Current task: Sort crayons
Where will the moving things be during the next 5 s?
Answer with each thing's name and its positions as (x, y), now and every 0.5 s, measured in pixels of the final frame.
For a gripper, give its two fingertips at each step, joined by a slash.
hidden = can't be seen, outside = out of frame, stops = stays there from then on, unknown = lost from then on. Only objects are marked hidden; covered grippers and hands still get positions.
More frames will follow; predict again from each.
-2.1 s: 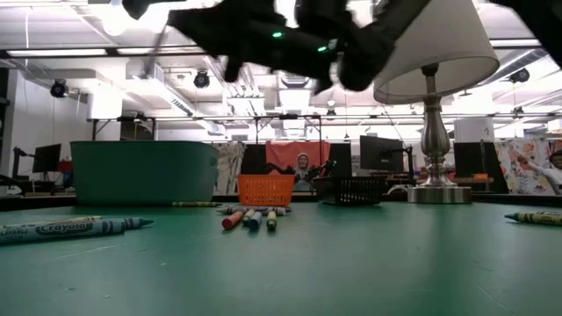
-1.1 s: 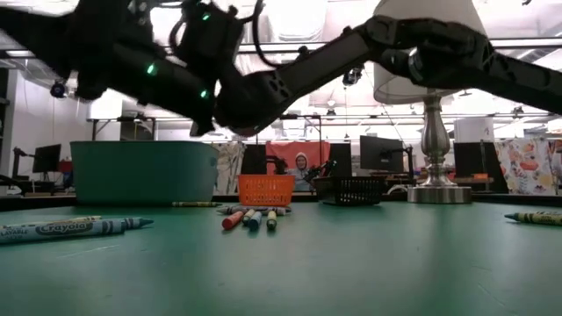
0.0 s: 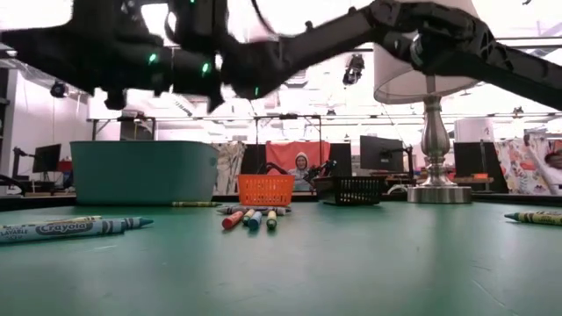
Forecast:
robot's left gripper: outside (177, 2)/outside (182, 15)/(182, 12) (195, 37)/(195, 35) (210, 60)/(210, 59) (222, 81)/(222, 80) (227, 115)/(227, 114) (207, 164)/(206, 164) (203, 185)/(201, 185) (202, 177)/(200, 177) (209, 144)/(208, 144)
robot's right gripper: (9, 30)/(22, 45) (156, 94)/(158, 98) (226, 135)/(226, 140) (274, 131)/(275, 136) (325, 120)/(327, 123) (335, 143)/(337, 144) (344, 152)/(346, 153) (345, 152)/(346, 153) (344, 152)/(346, 153) (344, 152)/(346, 153) (328, 139)/(331, 140)

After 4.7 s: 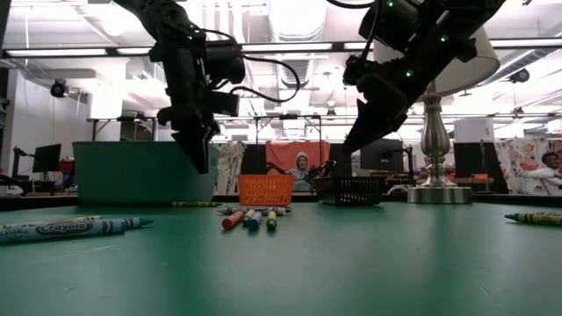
yellow crayon: (197, 205) (197, 205) (197, 205) (197, 205) (197, 205) (197, 205) (197, 205) (197, 205) (188, 205) (153, 206) (127, 207)
robot's left gripper: (203, 171)/(202, 171) (220, 110)/(220, 109) (199, 58)/(199, 57) (185, 48)/(184, 47) (179, 36)/(178, 35) (177, 34)/(176, 33) stops
robot's right gripper: (343, 151)/(345, 152) (309, 137)/(313, 137) (238, 142)/(243, 139) (208, 147)/(214, 144) (200, 181)/(205, 176) (194, 191)/(202, 184) (198, 197)/(207, 189) (194, 205)/(203, 198) (184, 204)/(194, 201) (175, 181)/(184, 181) (125, 182)/(137, 183)

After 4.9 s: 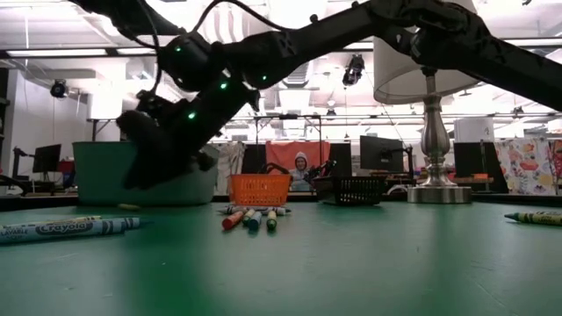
yellow crayon: (129, 207) (119, 207) (110, 206) (126, 186) (221, 145) (321, 146) (334, 173) hidden hidden hidden hidden
robot's left gripper: (177, 32)/(177, 31) (174, 22)/(173, 19) (175, 20)/(175, 17) (174, 21)/(174, 19) (172, 18)/(172, 16) (174, 20)/(174, 17) (176, 22)/(176, 19) (176, 16)/(176, 10) outside outside outside
robot's right gripper: (131, 180)/(143, 182) (121, 208)/(133, 207) (124, 204)/(126, 204) (135, 177)/(135, 177) (230, 135)/(230, 135) (342, 150)/(342, 150) (349, 169)/(350, 168) (339, 161)/(344, 157) (325, 134)/(329, 131) (318, 122)/(321, 119) (316, 112)/(318, 110)

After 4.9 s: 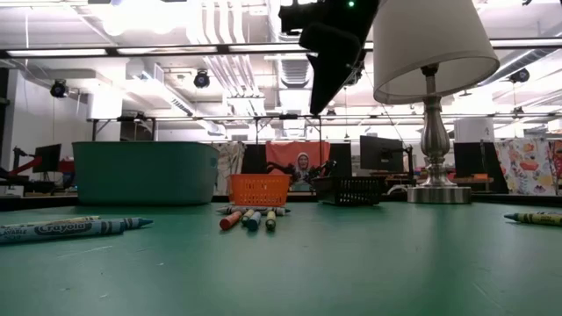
robot's right gripper: (316, 113)/(318, 112) (315, 111)/(318, 109) (311, 109)/(314, 108) (307, 105)/(310, 105) (304, 103)/(307, 103) (303, 102)/(307, 102) (300, 100)/(303, 100) (298, 98)/(302, 98) (295, 96)/(299, 97) stops

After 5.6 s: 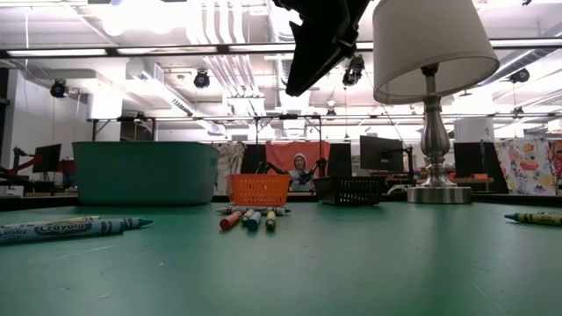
gray crayon: (253, 209) (253, 209) (253, 209) (253, 209) (253, 209) (253, 209) (253, 209) (253, 209) (252, 196) (250, 164) (247, 131)
robot's left gripper: outside outside outside (111, 78)/(111, 78) (181, 122)/(181, 122) (199, 116)/(199, 116) (207, 122)/(207, 122) (208, 124)/(208, 124) (209, 123)/(209, 123) (214, 116)/(214, 116) (221, 77)/(221, 75)
robot's right gripper: (292, 94)/(296, 95) (294, 95)/(298, 95) (394, 125)/(389, 125) (434, 172)/(425, 168) (304, 158)/(303, 157) (256, 148)/(259, 150) (257, 166)/(260, 167) (246, 198)/(250, 196) (253, 209)/(257, 207) (261, 215)/(261, 214) (249, 153)/(250, 153)

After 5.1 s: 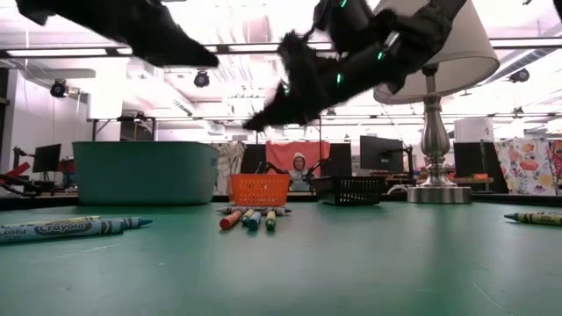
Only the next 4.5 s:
gray crayon: (247, 125) (230, 66) (220, 32) (277, 157) (316, 205) (328, 204) stops
robot's left gripper: (217, 63)/(216, 60) (197, 31)/(194, 24) (205, 26)/(205, 18) (205, 31)/(205, 27) (193, 68)/(193, 65) (192, 70)/(192, 68) (194, 71)/(194, 69) (192, 74)/(193, 73) (211, 103)/(211, 103) (239, 157)/(238, 158)
robot's right gripper: (244, 127)/(244, 127) (229, 59)/(229, 59) (222, 23)/(222, 23) (223, 56)/(223, 56) (288, 176)/(288, 176) (310, 189)/(310, 189) (330, 180)/(330, 180) (282, 156)/(282, 160) (288, 143)/(287, 147) (308, 137)/(304, 139)

